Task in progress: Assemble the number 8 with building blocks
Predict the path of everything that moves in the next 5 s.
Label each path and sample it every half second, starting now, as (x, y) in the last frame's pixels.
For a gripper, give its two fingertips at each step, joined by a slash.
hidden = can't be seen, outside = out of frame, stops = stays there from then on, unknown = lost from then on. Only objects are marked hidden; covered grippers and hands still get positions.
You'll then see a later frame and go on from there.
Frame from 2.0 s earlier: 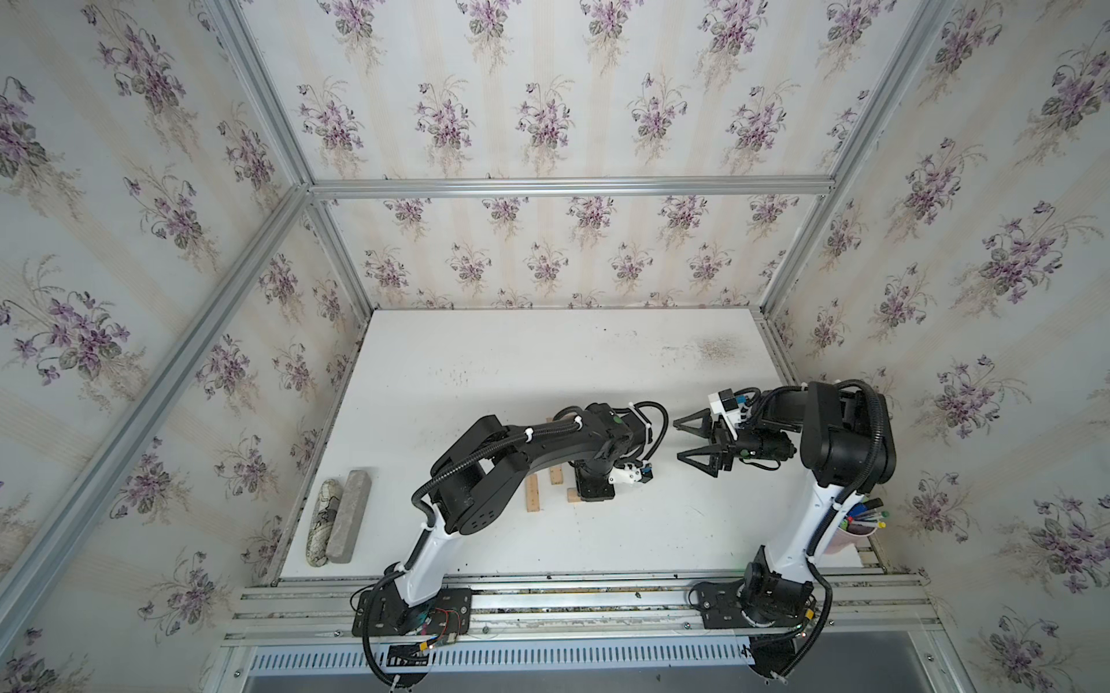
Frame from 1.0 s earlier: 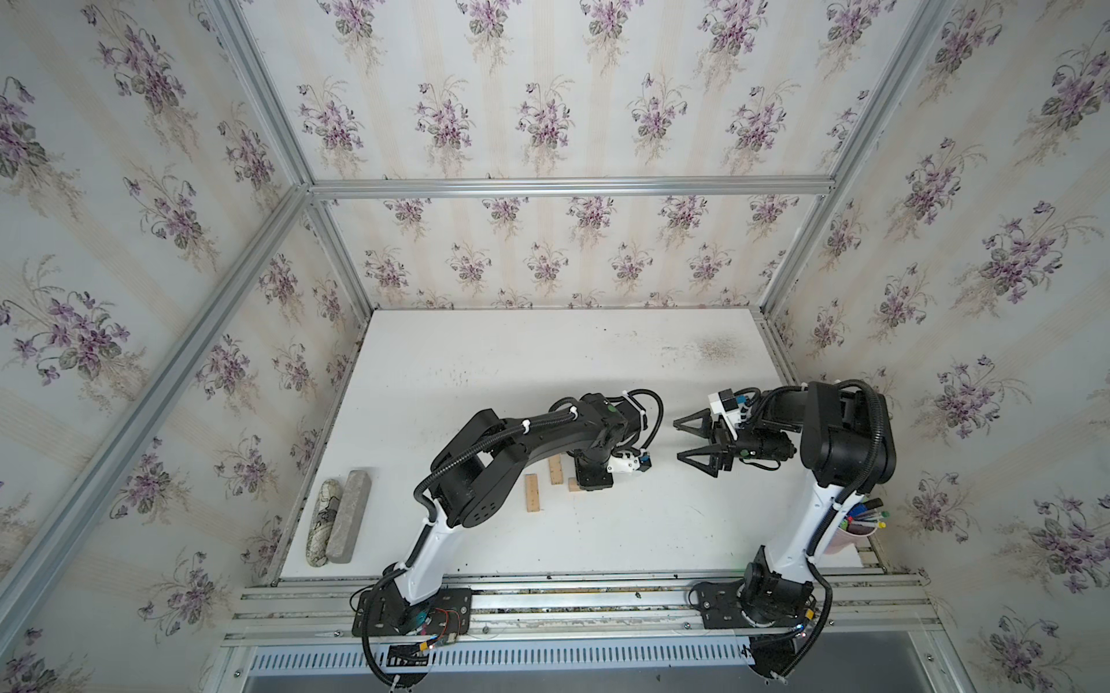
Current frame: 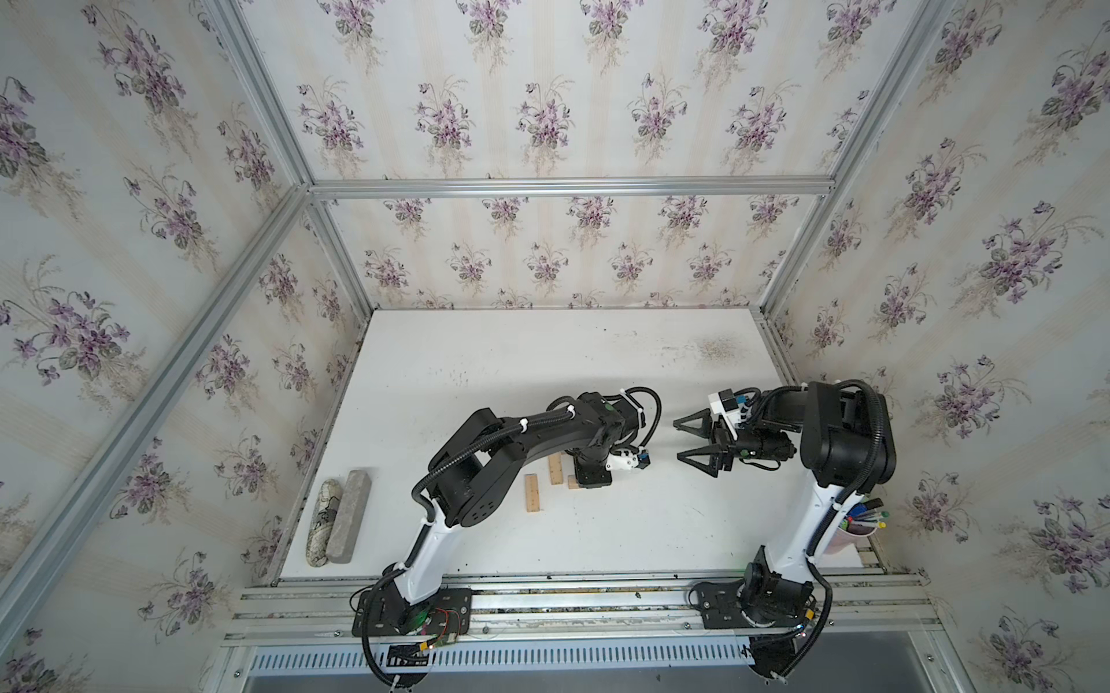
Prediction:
left gripper: (588, 487)/(586, 473) (587, 485)/(585, 471) (586, 483)/(585, 470) (586, 481)/(584, 467) (585, 480)/(583, 466) (585, 480)/(583, 464) (586, 470)/(583, 450) (574, 480)/(558, 464) (551, 502)/(527, 499) (548, 495)/(523, 495) (546, 492)/(522, 494)

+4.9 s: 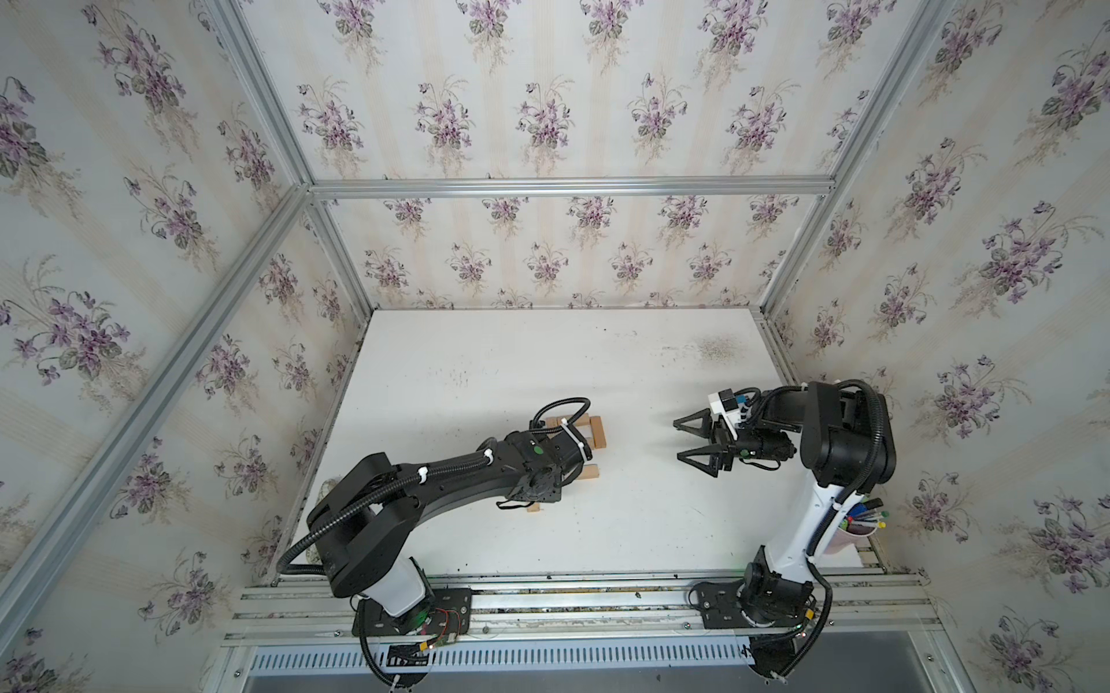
tan wooden block: (532, 492) (532, 492) (532, 492) (539, 480) (543, 473) hidden (602, 456) stops
left gripper: (546, 492)/(522, 494) (545, 493)/(522, 494) (541, 494)/(525, 494) (547, 481)/(532, 482) (566, 463)/(550, 464) (596, 449)/(581, 451) (611, 454)/(595, 456) stops

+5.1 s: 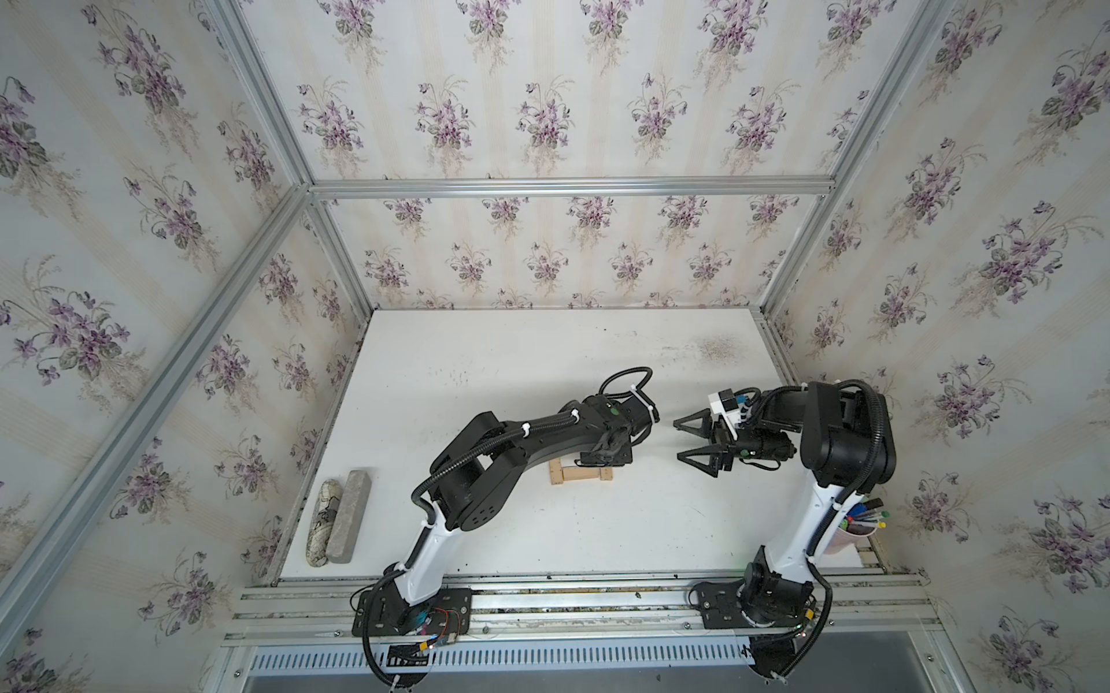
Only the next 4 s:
left gripper: (614, 461)/(598, 463) (616, 456)/(597, 457) (616, 456)/(597, 457) (615, 457)/(596, 459) (614, 458)/(595, 460) (616, 445)/(591, 447) (435, 405)/(376, 416) (465, 400)/(406, 407) (475, 398)/(418, 404)

